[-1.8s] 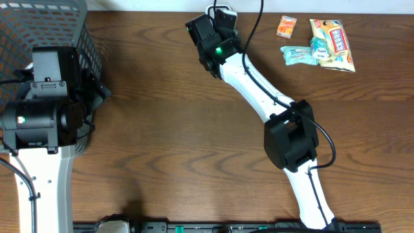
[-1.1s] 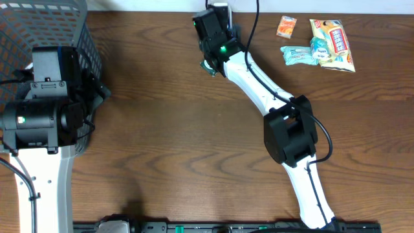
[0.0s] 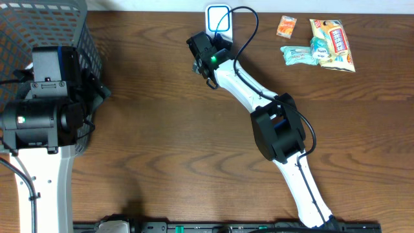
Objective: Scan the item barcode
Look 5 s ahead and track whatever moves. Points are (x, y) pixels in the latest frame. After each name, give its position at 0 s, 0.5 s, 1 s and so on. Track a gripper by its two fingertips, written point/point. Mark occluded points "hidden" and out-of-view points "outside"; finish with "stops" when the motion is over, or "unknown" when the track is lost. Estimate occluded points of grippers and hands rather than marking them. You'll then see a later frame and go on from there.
small dark green packet with white ring logo: (204, 65) hidden (232, 70) (231, 71) hidden (249, 80) (249, 80) (251, 82) (267, 89) stops
robot's right gripper: (204, 63)/(227, 72) (227, 81)/(243, 84) (226, 54)/(243, 59) (220, 65)/(236, 71) (239, 89)/(260, 91) (247, 76)/(267, 80) (239, 71)/(239, 71) (241, 81)/(241, 81) (268, 95)/(268, 95) (256, 76)/(257, 76) (242, 80)/(270, 76)

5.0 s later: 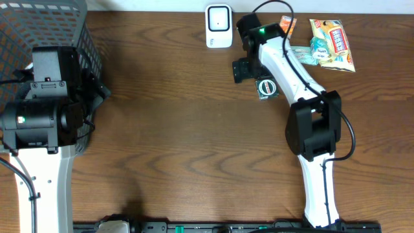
small dark green packet with white ring logo: (267, 89) (267, 89) (267, 89) (267, 89) (267, 89) hidden hidden hidden hidden (229, 63) (242, 74)
robot's right gripper: (242, 80)/(270, 76) (253, 78)/(280, 71) (256, 84)/(277, 79) (255, 88)/(274, 84) (256, 87)/(271, 84) (242, 58)/(256, 57) (209, 19)/(224, 17) outside (215, 13)/(231, 12) (216, 52)/(229, 56) (238, 76)/(254, 69)

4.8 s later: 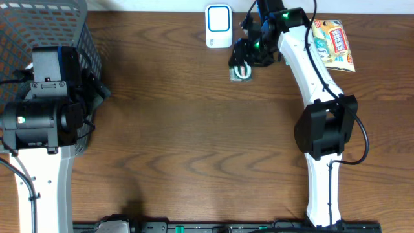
small dark green packet with white ring logo: (241, 71) (245, 79) (250, 87) (252, 91) (252, 93) (253, 94) (255, 97) (254, 91) (241, 53) (219, 26) (219, 12)
robot's right gripper: (231, 64)/(245, 64) (243, 93)/(262, 81) (242, 78)/(262, 76) (238, 71)/(259, 91) (242, 77)/(256, 101) (249, 86)/(262, 105) (253, 91)/(264, 103) (249, 88)/(262, 96) (233, 45)/(247, 49) (211, 26)/(226, 27) (211, 5)/(227, 5)

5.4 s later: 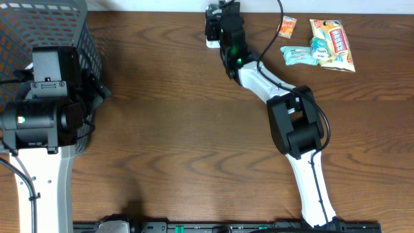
small dark green packet with white ring logo: (215, 13) hidden (271, 23) stops
robot's right gripper: (208, 10)/(224, 9) (218, 3)/(235, 3) (305, 0)/(323, 3) (296, 23)/(325, 28) (287, 51)/(324, 59) (275, 138)/(315, 132) (275, 140)/(316, 134) (287, 119)/(324, 119) (296, 132)/(330, 131) (293, 134)/(326, 130) (292, 134)/(326, 129)

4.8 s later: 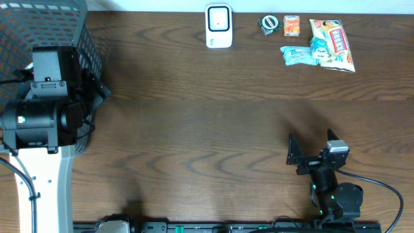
robot's left gripper: (59, 110)/(92, 83) (59, 110)/(92, 83) (59, 110)/(92, 83) (59, 110)/(92, 83) (59, 110)/(92, 83) (59, 110)/(92, 83) (59, 110)/(92, 83) (41, 125)/(75, 93) (16, 171)/(50, 138) (45, 166)/(85, 146) (80, 139)/(119, 134)

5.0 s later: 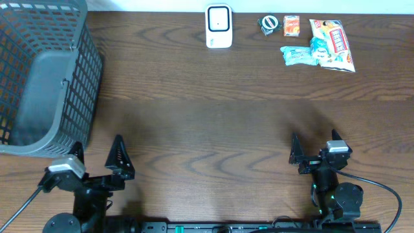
robot's left gripper: (80, 139)/(119, 134) (95, 126)/(132, 127) (105, 123)/(141, 127) (114, 126)/(149, 131) (118, 131)/(152, 136) (116, 132)/(150, 135) stops

